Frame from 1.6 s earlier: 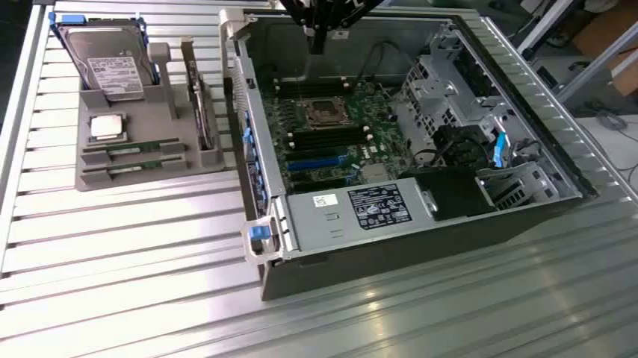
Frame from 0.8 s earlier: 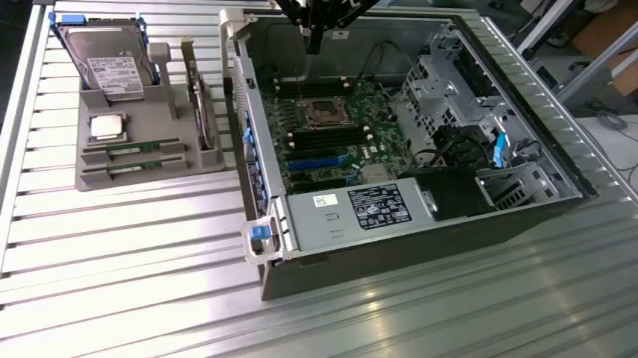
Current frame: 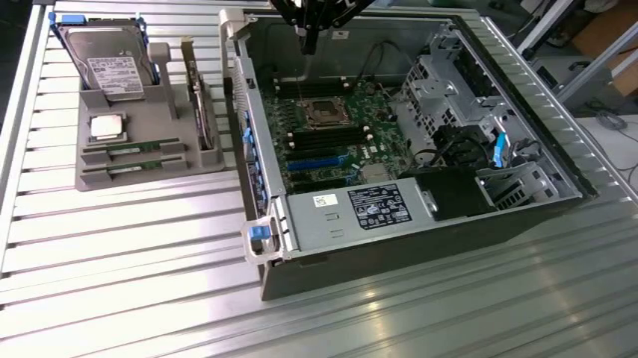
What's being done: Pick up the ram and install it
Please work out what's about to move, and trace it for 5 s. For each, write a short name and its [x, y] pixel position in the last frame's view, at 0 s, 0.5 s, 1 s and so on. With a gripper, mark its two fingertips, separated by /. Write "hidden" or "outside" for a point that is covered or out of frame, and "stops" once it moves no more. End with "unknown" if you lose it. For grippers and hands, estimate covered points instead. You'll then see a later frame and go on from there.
gripper: [309, 50]/[309, 50] [306, 50]/[306, 50] [303, 50]/[302, 50] [301, 50]/[300, 50] [300, 50]/[299, 50] [297, 51]/[296, 51] [295, 51]/[295, 51] [293, 51]/[293, 51] [291, 51]/[290, 51] stops

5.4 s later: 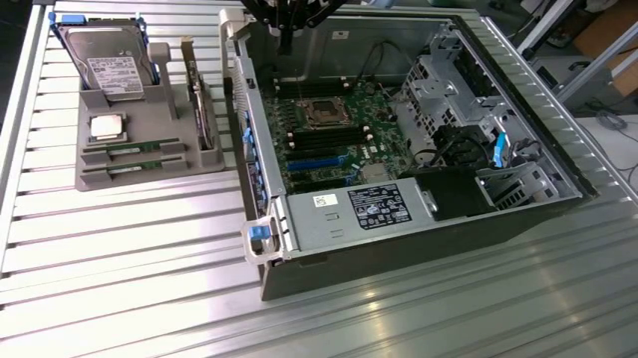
gripper: [285, 51]/[285, 51] [282, 51]/[282, 51] [280, 51]/[279, 51] [276, 51]/[275, 51] [274, 51]/[273, 51] [272, 51]/[271, 51] [269, 51]/[269, 51] [267, 51]/[267, 51] [265, 51]/[265, 51] [262, 51]/[261, 51] [258, 51]/[257, 51]

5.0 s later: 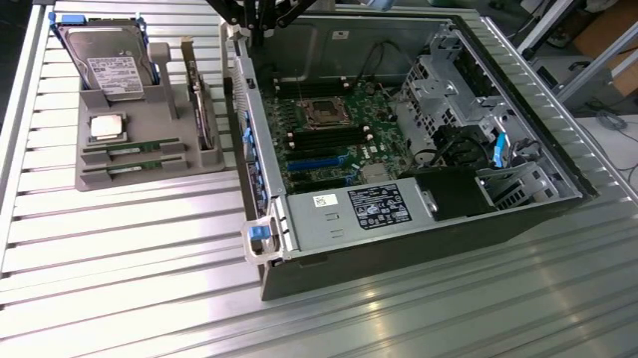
gripper: [258, 51]/[257, 51] [254, 51]/[254, 51] [252, 51]/[251, 51] [247, 51]/[246, 51] [242, 51]/[242, 51] [239, 52]/[238, 52] [234, 52]/[234, 52] [229, 52]/[228, 52] [225, 52]/[225, 52] [221, 52]/[220, 52] [216, 52]/[216, 52]

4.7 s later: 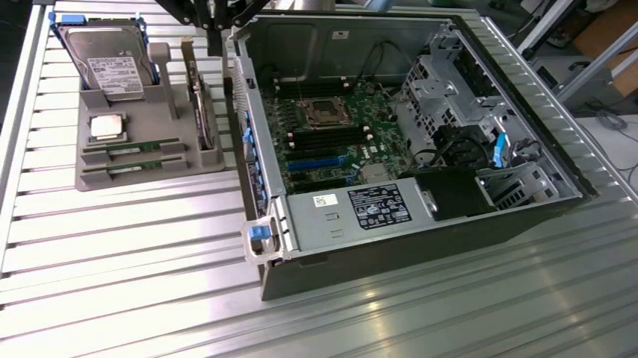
gripper: [219, 52]/[218, 52] [215, 52]/[214, 52] [211, 52]/[210, 52] [208, 52]/[207, 52] [205, 52]/[204, 52] [202, 52]/[201, 52] [199, 52]/[198, 52] [196, 52]/[196, 52] [193, 52]/[193, 52] [189, 52]/[188, 52] [185, 52]/[184, 52]

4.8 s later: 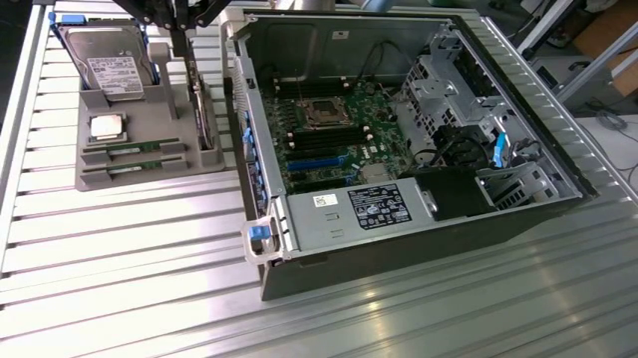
gripper: [186, 52]/[186, 52] [183, 53]/[182, 53] [178, 53]/[178, 53] [174, 53]/[174, 53] [171, 53]/[170, 53] [165, 53]/[165, 53] [162, 53]/[161, 53] [156, 53]/[156, 53] stops

